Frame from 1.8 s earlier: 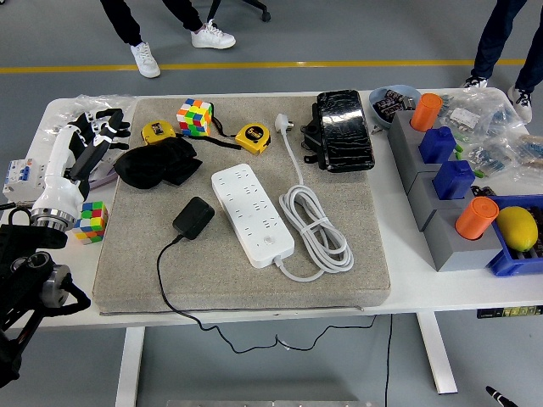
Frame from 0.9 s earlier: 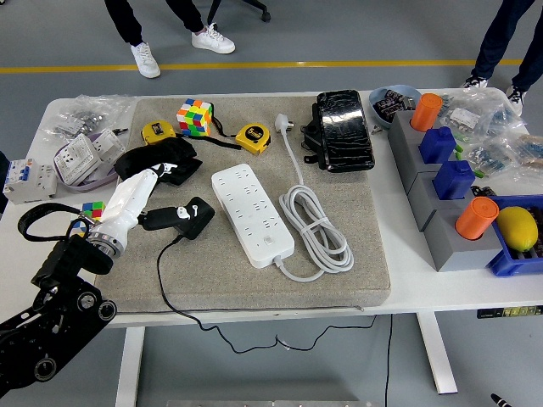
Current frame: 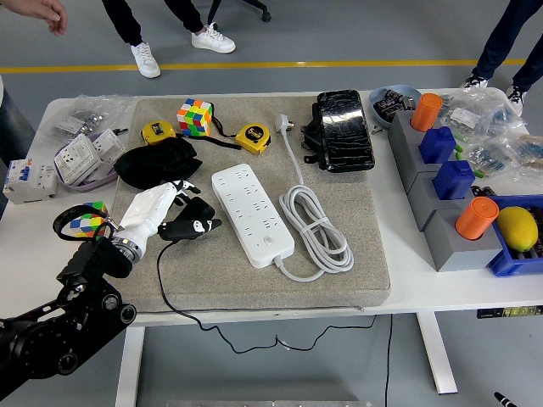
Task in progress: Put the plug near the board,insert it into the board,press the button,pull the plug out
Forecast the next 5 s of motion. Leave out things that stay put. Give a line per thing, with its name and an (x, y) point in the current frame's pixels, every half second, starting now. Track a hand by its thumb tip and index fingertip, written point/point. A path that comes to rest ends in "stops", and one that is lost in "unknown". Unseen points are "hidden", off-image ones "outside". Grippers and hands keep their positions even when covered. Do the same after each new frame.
black power adapter plug: (193, 218) (193, 218) (195, 220) (203, 214) (214, 207) (227, 205) (230, 209) (226, 213) (223, 215) stops
left robot hand: (221, 222)/(200, 192) (218, 227)/(199, 197) (213, 235)/(199, 202) (218, 226)/(207, 194) (228, 220)/(220, 189) (240, 218)/(234, 188) (242, 223)/(237, 191) (237, 227)/(233, 195) (234, 228)/(230, 197) stops
human hand on the right: (51, 31)/(62, 35) (84, 43)/(93, 54) (148, 108)/(169, 116) (184, 154)/(221, 145) (206, 183)/(253, 163) stops

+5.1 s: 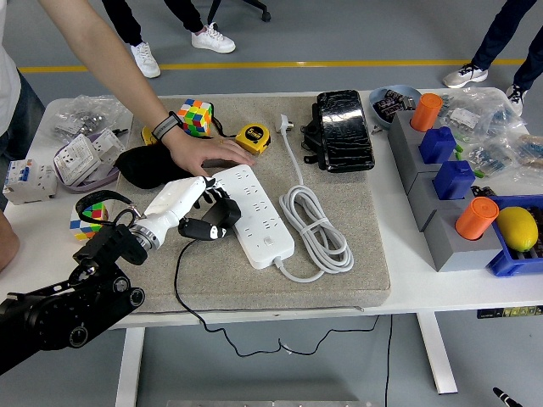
black power adapter plug: (221, 218) (221, 218) (221, 218) (221, 218) (221, 218) (221, 218) (221, 218) (221, 217) (222, 215) (227, 210) (230, 208)
left robot hand: (232, 231)/(229, 198) (234, 230)/(231, 192) (244, 224)/(234, 179) (242, 218)/(232, 167) (224, 230)/(217, 188) (219, 237)/(213, 199) (223, 242)/(215, 204) (227, 246)/(218, 207) (232, 243)/(222, 204) (240, 239)/(228, 199) (246, 235)/(233, 196)

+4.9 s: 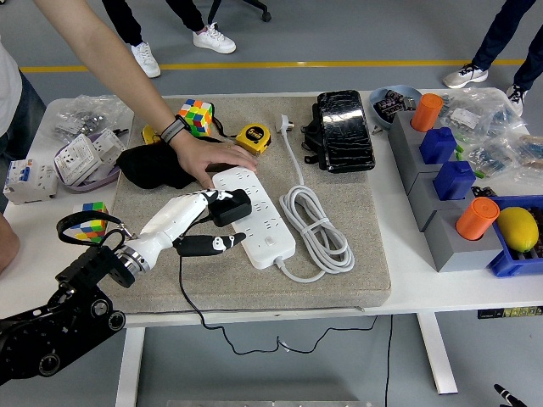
left robot hand: (246, 235)/(233, 196) (243, 234)/(231, 194) (248, 238)/(236, 198) (247, 234)/(233, 196) (248, 222)/(240, 188) (257, 225)/(249, 191) (264, 234)/(259, 199) (256, 255)/(266, 215) (262, 268)/(274, 226) (262, 273)/(274, 233) (260, 275)/(272, 237)

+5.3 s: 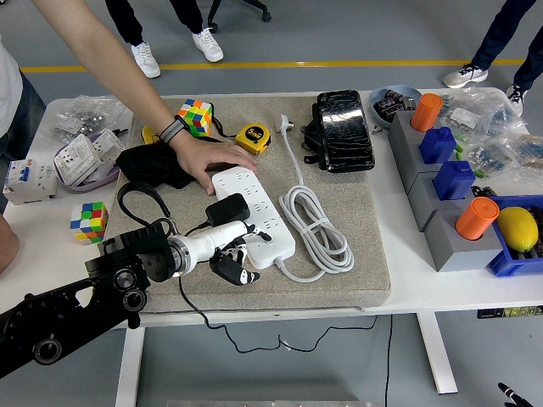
left robot hand: (260, 276)/(271, 239) (259, 276)/(271, 240) (258, 275)/(270, 241) (261, 267)/(271, 235) (274, 239)/(276, 212) (264, 187)/(263, 174) (246, 164)/(241, 143) (246, 161)/(237, 134) (258, 166)/(250, 137) (273, 192)/(270, 161) (272, 238)/(280, 204)
human hand on the right: (211, 194)/(256, 172) (211, 194)/(256, 172) (211, 194)/(256, 172) (211, 194)/(256, 172) (211, 194)/(256, 172) (211, 193)/(257, 171) (208, 183)/(257, 171) (138, 107)/(164, 105) (51, 51)/(69, 56) (50, 55)/(60, 54) (24, 46)/(29, 44)

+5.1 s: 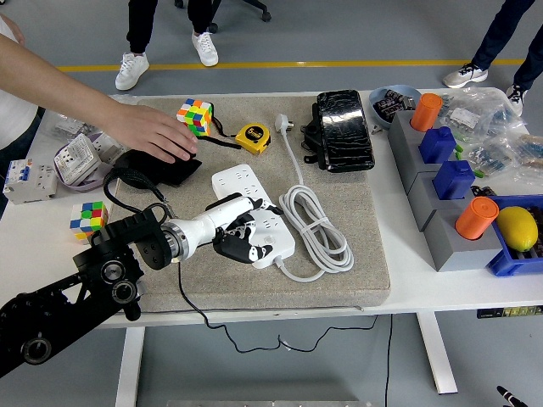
left robot hand: (272, 248)/(283, 213) (264, 258)/(276, 231) (263, 267)/(275, 241) (259, 267)/(273, 243) (259, 265)/(272, 242) (268, 240)/(275, 216) (272, 209)/(269, 186) (269, 197)/(257, 167) (262, 195)/(246, 152) (260, 219)/(249, 176) (248, 220)/(237, 183)
human hand on the left: (170, 125)/(197, 141) (200, 148)/(233, 165) (204, 149)/(235, 165) stops

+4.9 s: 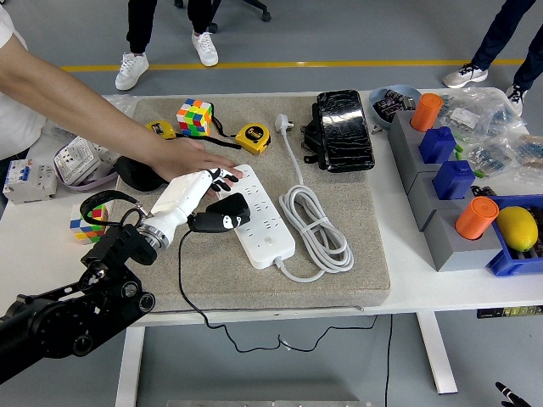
black power adapter plug: (227, 212) (227, 212) (227, 212) (229, 209) (218, 201) (195, 206) (187, 214) (187, 220) stops
left robot hand: (249, 219)/(238, 181) (242, 223)/(232, 194) (242, 224)/(232, 195) (243, 222)/(233, 194) (231, 214)/(221, 186) (209, 218)/(197, 191) (202, 224)/(189, 197) (201, 219)/(184, 191) (165, 186)/(144, 161) (79, 149)/(71, 140) (68, 154)/(63, 151)
human hand on the left: (205, 149)/(236, 165) (206, 148)/(238, 165) (206, 148)/(238, 165) (206, 148)/(238, 165) (206, 148)/(238, 165) (206, 148)/(238, 165) (206, 148)/(238, 165) (206, 148)/(238, 165) (179, 130)/(209, 147) (71, 58)/(92, 74) outside

